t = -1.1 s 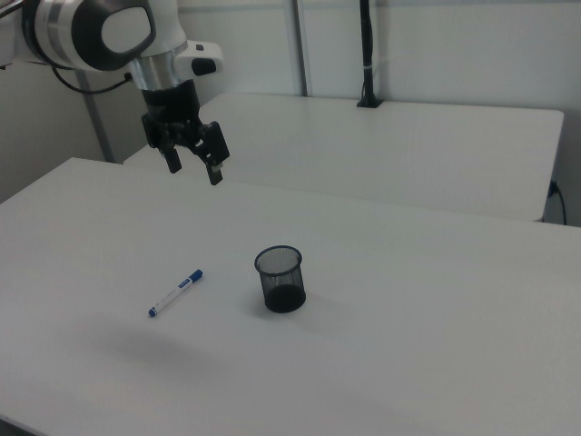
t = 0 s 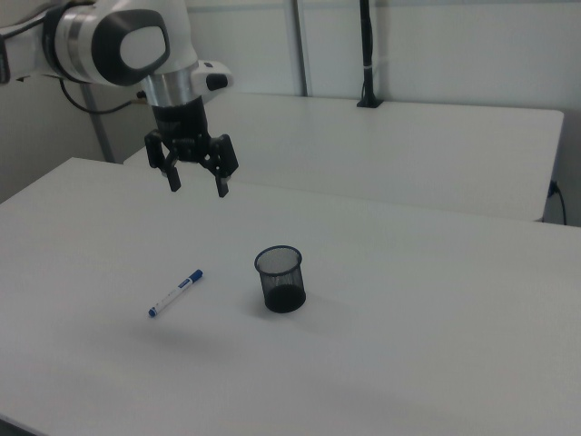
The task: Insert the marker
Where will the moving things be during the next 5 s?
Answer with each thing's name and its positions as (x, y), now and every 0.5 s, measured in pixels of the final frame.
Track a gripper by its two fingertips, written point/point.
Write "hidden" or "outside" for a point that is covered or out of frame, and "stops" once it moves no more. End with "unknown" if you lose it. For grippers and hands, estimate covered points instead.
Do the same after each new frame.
blue and white marker: (176, 293) (176, 293) (176, 293) (176, 293) (190, 264) (208, 229) (230, 215) (254, 217) (278, 219) (283, 227) (285, 236)
gripper: (224, 195)/(180, 190) (210, 250)/(174, 243) (202, 268)/(173, 256) (205, 280)/(186, 272) (200, 278)/(194, 275) (226, 213)/(221, 211) (257, 190)/(250, 187) (288, 206)/(280, 205) (294, 185)/(286, 184) (288, 191)/(281, 191) (294, 210)/(287, 210)

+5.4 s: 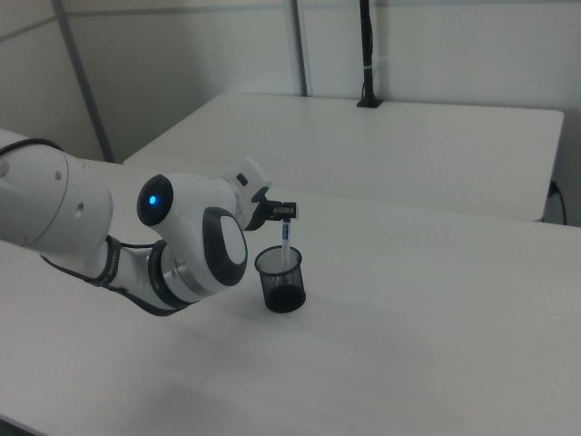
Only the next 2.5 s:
blue and white marker: (286, 243) (280, 262) (278, 270) stops
gripper: (296, 213)/(283, 214) (298, 206)/(278, 204) (298, 194)/(263, 187) (276, 181)/(254, 165) (218, 184)/(205, 163) (217, 174)/(183, 162)

